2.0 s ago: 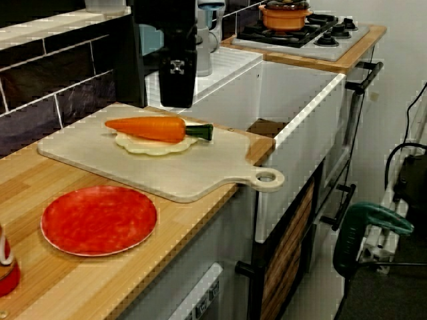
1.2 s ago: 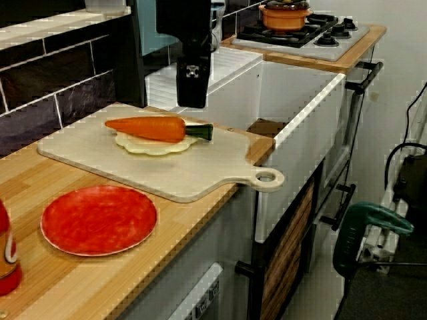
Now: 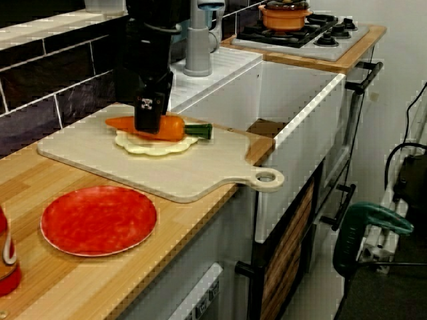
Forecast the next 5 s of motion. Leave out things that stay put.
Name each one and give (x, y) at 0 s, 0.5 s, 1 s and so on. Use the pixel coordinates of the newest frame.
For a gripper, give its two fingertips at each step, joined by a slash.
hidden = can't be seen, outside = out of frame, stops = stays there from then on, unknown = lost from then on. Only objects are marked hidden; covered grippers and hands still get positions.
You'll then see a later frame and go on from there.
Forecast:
orange toy carrot: (159, 127) (140, 134) (120, 140) (101, 146) (110, 170) (123, 196) (125, 207) (125, 212) stops
black robot gripper: (147, 131)/(153, 121) (127, 142)/(133, 130) (108, 153)/(113, 139) (88, 164)/(93, 149) (93, 190)/(99, 173) (104, 215)/(112, 195) (109, 225)/(119, 192) (100, 219)/(114, 183) (104, 217)/(119, 181) (114, 219)/(129, 183) (124, 221)/(139, 185)

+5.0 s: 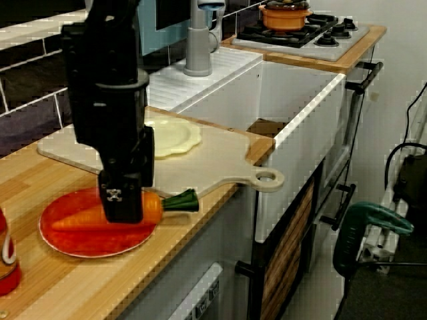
orange toy carrot: (125, 212) (125, 212) (126, 212) (125, 202) (114, 157) (104, 112) (120, 98) (142, 91) (165, 84) (173, 93) (173, 114)
black robot gripper: (124, 221)/(139, 185) (119, 225)/(134, 188) (119, 228)/(131, 197) (122, 222)/(129, 201) (111, 175)/(118, 157) (99, 129)/(107, 112) (116, 113)/(123, 98) (141, 105)/(147, 91) (166, 98)/(170, 85) (177, 108)/(181, 95) (179, 130)/(183, 117)

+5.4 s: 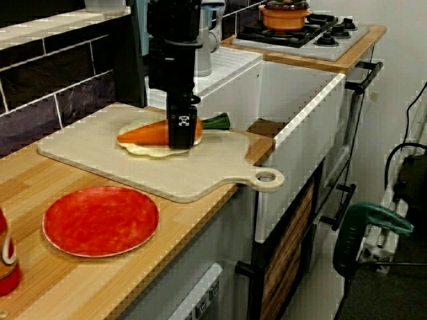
orange toy carrot: (173, 131) (172, 129) (171, 128) (170, 126) (165, 127) (160, 129) stops
black robot gripper: (181, 148)/(185, 134) (177, 145)/(180, 132) (173, 143)/(176, 129) (170, 140)/(172, 126) (158, 141)/(162, 121) (145, 142)/(152, 115) (128, 147)/(137, 117) (109, 152)/(121, 120) (89, 159)/(104, 125) (67, 169)/(85, 134) (45, 179)/(66, 142)

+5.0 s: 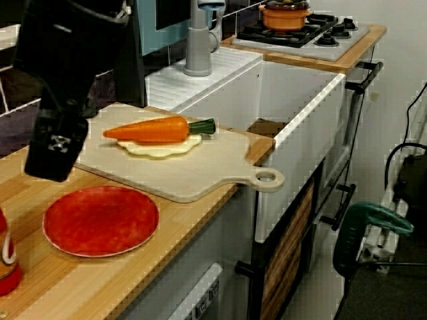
red sauce bottle: (1, 244) (1, 244) (1, 244) (1, 244) (1, 244) (1, 244) (1, 244) (1, 244) (1, 244) (1, 241) (3, 228)
black robot gripper: (45, 179)/(66, 142) (29, 187)/(52, 149) (13, 196)/(38, 157) (5, 201)/(29, 162) (2, 203)/(23, 164) (0, 204)/(17, 165) (0, 194)/(9, 158) (0, 188)/(5, 153) (0, 184)/(2, 150) (0, 178)/(0, 147) (0, 171)/(0, 148)

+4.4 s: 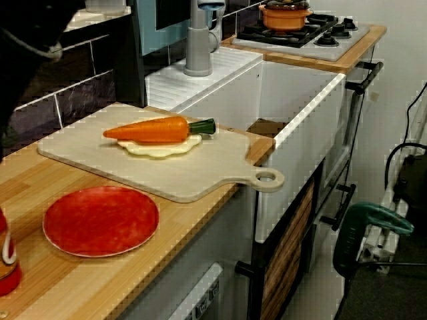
red sauce bottle: (1, 244) (3, 231) (5, 217) (19, 190) (42, 153) (64, 120) (78, 102) (85, 98) (87, 103) (84, 108) (82, 113)
black robot gripper: (0, 180)/(0, 147) (0, 172)/(0, 148) (0, 165)/(0, 149) (9, 143)/(12, 131) (25, 111)/(31, 101) (41, 82)/(49, 73) (59, 65)/(67, 56) (69, 61)/(76, 53) (73, 66)/(80, 58) (68, 72)/(78, 60) (62, 77)/(75, 61)

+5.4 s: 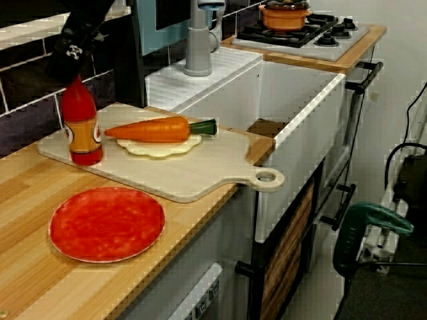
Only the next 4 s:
black robot gripper: (57, 82)/(73, 63) (62, 81)/(77, 61) (67, 79)/(81, 59) (77, 72)/(91, 53) (99, 80)/(110, 60) (124, 93)/(131, 72) (148, 105)/(152, 83) (162, 116)/(161, 93) (169, 126)/(163, 102)

